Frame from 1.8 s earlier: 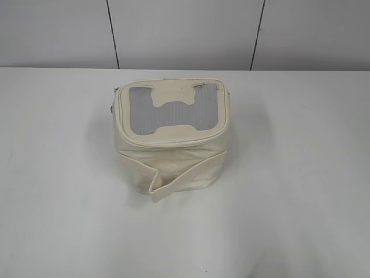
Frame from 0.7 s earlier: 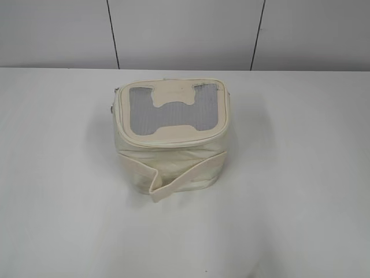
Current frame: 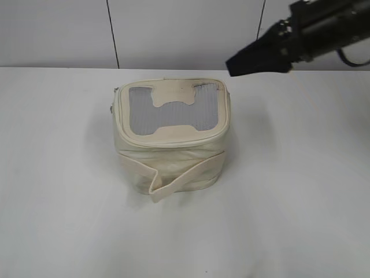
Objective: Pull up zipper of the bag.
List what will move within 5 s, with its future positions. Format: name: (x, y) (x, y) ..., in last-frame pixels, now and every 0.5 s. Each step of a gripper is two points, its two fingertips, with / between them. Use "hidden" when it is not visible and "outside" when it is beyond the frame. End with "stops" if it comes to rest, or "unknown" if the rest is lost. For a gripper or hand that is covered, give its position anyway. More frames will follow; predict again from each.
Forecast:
metal zipper pull with ring: (113, 103) (113, 103) (113, 103) (113, 103) (112, 103) (112, 103) (112, 103) (113, 103) (113, 102) (105, 98) (102, 131)
robot's left gripper: outside outside outside outside outside (73, 95)/(89, 109) (96, 96)/(106, 114) (108, 99)/(117, 115) (121, 107)/(122, 108) (98, 102)/(98, 102) (97, 137)/(97, 138)
robot's right gripper: (225, 68)/(233, 61) (152, 64)/(158, 58) (143, 84)/(149, 79) (142, 90)/(147, 85) (144, 90)/(145, 89) stops

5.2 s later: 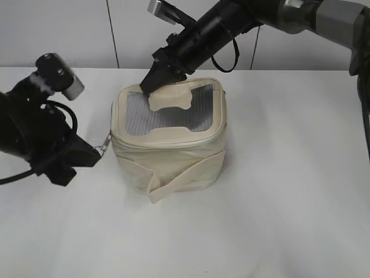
metal zipper pull with ring: (102, 147) (157, 165) (198, 166) (191, 161) (190, 160) (190, 160) (192, 158) stops
metal zipper pull with ring: (224, 98) (225, 99) (226, 100) (228, 100) (228, 100) (228, 100) hidden hidden hidden hidden (234, 114)
robot's left gripper: (96, 157)/(96, 158) (161, 183)/(161, 184) (204, 194)/(209, 202) (131, 115)/(140, 124) (186, 50)/(194, 56) (191, 77)/(198, 85) (193, 88)/(194, 89) stops
robot's right gripper: (144, 90)/(145, 90) (144, 90)/(145, 90) (144, 89)/(149, 89) (214, 44)/(224, 49) (247, 98)/(253, 100) (247, 105)/(254, 102) (247, 101)/(255, 93) (224, 113)/(233, 101) (223, 122)/(232, 110) (214, 114)/(223, 104) (221, 125)/(221, 125)

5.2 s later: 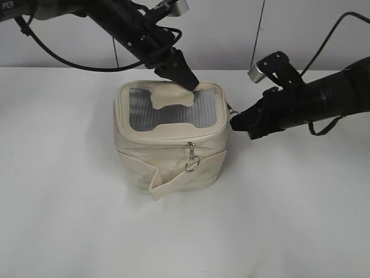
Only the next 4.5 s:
metal zipper pull with ring: (192, 158) (189, 158) (182, 157) stops
metal zipper pull with ring: (234, 114) (213, 130) (171, 150) (169, 159) stops
robot's left gripper: (193, 89)/(194, 89) (194, 88)/(195, 88) (194, 89)/(195, 90) (190, 57)/(195, 56) (28, 9)/(36, 10) outside stops
robot's right gripper: (234, 127)/(234, 127) (244, 158)/(245, 158) (150, 182)/(151, 181) (183, 202)/(209, 195) outside outside stops

